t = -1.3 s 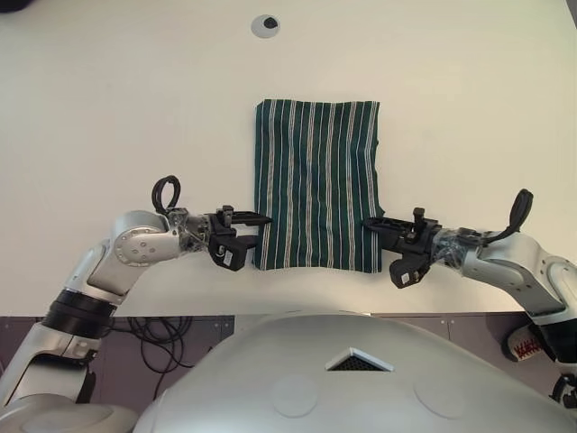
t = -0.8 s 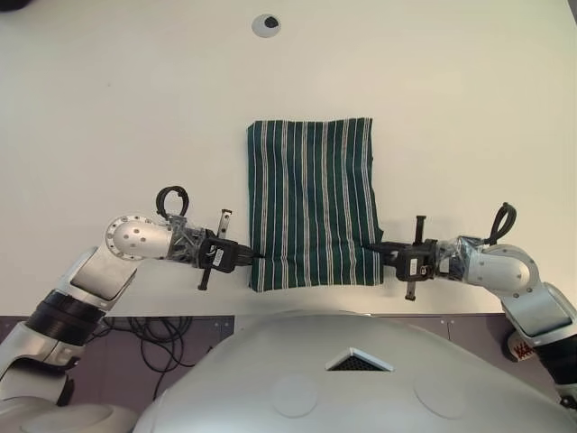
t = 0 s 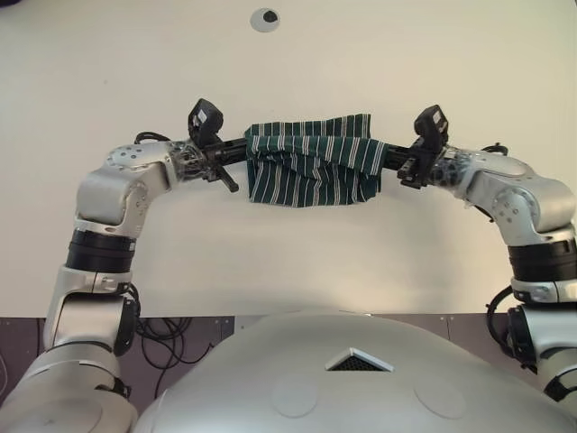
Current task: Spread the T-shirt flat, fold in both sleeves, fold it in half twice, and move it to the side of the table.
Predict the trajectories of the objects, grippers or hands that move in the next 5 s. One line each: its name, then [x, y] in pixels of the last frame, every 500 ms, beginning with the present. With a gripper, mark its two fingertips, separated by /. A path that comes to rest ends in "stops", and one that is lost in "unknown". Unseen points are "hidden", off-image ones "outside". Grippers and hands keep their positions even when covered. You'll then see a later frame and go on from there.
green striped T-shirt: [315, 161] [299, 145] [284, 130] [282, 130] [291, 133] [319, 143] [377, 153] [436, 164] [485, 173] [507, 179] [506, 180]
left gripper: [261, 140]/[261, 150] [251, 121]/[250, 131] [238, 103]/[238, 110] [253, 122]/[254, 129] [240, 134]/[239, 139] [217, 87]/[218, 92] [226, 86]/[227, 91] [234, 86]/[236, 91] [233, 83]/[236, 88] [215, 91]/[217, 96] [200, 108]/[203, 112]
right gripper: [368, 147]/[368, 158] [369, 115]/[369, 124] [364, 104]/[366, 110] [310, 128]/[312, 133] [328, 119]/[330, 124] [362, 133]/[363, 137] [397, 122]/[398, 127] [432, 112]/[433, 117] [480, 86]/[481, 91] [493, 68]/[495, 72] [453, 85]/[455, 87]

